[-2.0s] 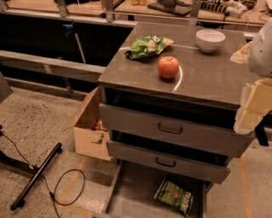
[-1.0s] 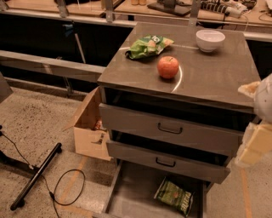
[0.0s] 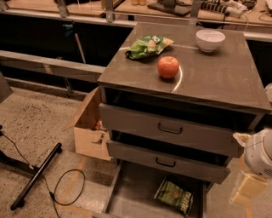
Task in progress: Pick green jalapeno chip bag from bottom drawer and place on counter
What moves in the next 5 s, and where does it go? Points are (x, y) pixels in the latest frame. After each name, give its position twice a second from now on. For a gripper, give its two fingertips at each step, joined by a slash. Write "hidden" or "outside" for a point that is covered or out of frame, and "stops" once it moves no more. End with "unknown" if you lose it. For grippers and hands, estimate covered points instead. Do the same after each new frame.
robot gripper: (234, 135)/(234, 202) (229, 150)/(221, 211) (218, 169)/(205, 216) (207, 170)/(194, 216) (205, 175)/(192, 216) (203, 181)/(190, 216) (202, 187)/(189, 216) (198, 190)/(186, 216) (197, 193)/(185, 216) (195, 194)/(184, 216) (194, 193)/(183, 216)

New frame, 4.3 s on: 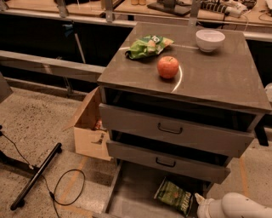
dark green jalapeno chip bag: (175, 196) (175, 196) (175, 196) (175, 196) (175, 196) (175, 196) (174, 196) (174, 198) (176, 200) (179, 200) (182, 200)
robot gripper: (196, 194)/(184, 216) (195, 194)/(183, 216) (194, 193)/(182, 216) (192, 192)/(180, 216) (187, 188)/(175, 216) (183, 186)/(172, 215) (181, 186)/(171, 212) (178, 190)/(170, 207) (180, 193)/(173, 207) (183, 193)/(178, 208) (186, 193)/(182, 209)

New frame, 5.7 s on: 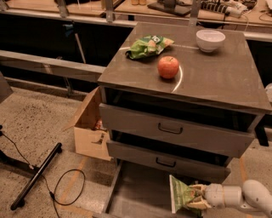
dark green jalapeno chip bag: (185, 195) (184, 195) (184, 192) (187, 190) (188, 178) (188, 166) (192, 159) (197, 142) (204, 121) (212, 96) (217, 72)
robot gripper: (190, 187)/(187, 205) (189, 186)/(187, 205) (189, 183)/(188, 202) (191, 178)/(193, 199) (193, 165)/(194, 189) (195, 153)/(195, 178) (198, 147)/(198, 172) (206, 129)/(205, 155) (216, 109)/(213, 136) (224, 83)/(219, 112) (228, 61)/(221, 89)

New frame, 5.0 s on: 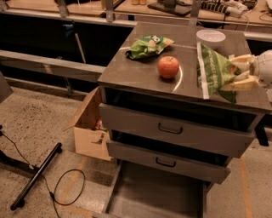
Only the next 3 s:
dark green jalapeno chip bag: (217, 72) (219, 62) (218, 56) (211, 59) (208, 64) stops
robot gripper: (228, 61)/(221, 89) (230, 50)/(221, 75) (228, 45)/(219, 68) (219, 47)/(211, 70) (212, 48)/(206, 71) (233, 36)/(212, 85) (255, 31)/(227, 89)

